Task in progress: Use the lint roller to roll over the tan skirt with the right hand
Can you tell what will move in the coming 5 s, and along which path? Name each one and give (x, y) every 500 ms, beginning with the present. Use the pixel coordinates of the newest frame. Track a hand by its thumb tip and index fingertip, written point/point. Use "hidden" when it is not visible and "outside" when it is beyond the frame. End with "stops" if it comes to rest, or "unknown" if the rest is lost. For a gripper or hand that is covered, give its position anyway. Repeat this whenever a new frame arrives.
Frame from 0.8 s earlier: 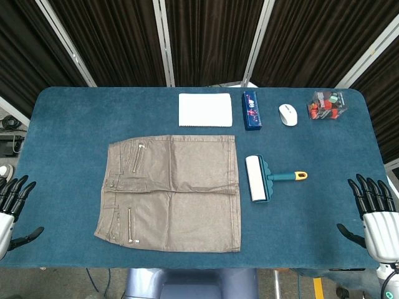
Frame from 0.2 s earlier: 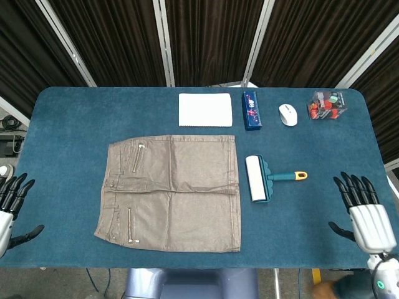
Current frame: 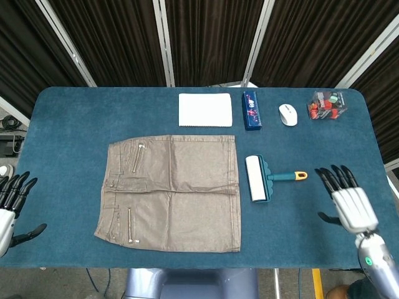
teal lint roller: (271, 178) (271, 178) (271, 178) (271, 178) (271, 177) (254, 177) (230, 184) (204, 205) (208, 206) (229, 184) (232, 181)
left robot hand: (46, 225)/(37, 179) (45, 219)/(35, 173) (44, 216)/(35, 170) (44, 216)/(34, 170) (43, 216)/(34, 170) (45, 215)/(35, 169) (45, 215)/(36, 169) (45, 215)/(36, 169) (47, 216)/(40, 170) (50, 217)/(43, 171) (52, 217)/(46, 172)
right robot hand: (319, 213)/(315, 169) (299, 197)/(289, 163) (285, 185)/(272, 161) (280, 182)/(270, 165) (279, 179)/(273, 166) (265, 177)/(257, 165) (241, 181)/(232, 171) (213, 196)/(202, 190) (216, 195)/(205, 189) (238, 176)/(228, 170) (241, 174)/(231, 168)

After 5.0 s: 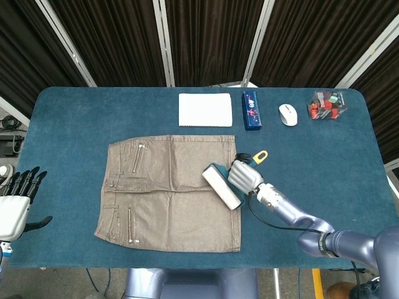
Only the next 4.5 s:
teal lint roller: (232, 181) (213, 205) (208, 212) (225, 188) (222, 193) (211, 213) (217, 204) (248, 175) (268, 164) (277, 161)
right robot hand: (241, 174)/(231, 168) (226, 196)/(212, 186) (228, 204)/(207, 193) (245, 181)/(224, 171) (242, 183)/(220, 176) (231, 201)/(209, 196) (237, 192)/(215, 187) (267, 166)/(249, 158) (287, 158)/(272, 147) (297, 156)/(282, 143)

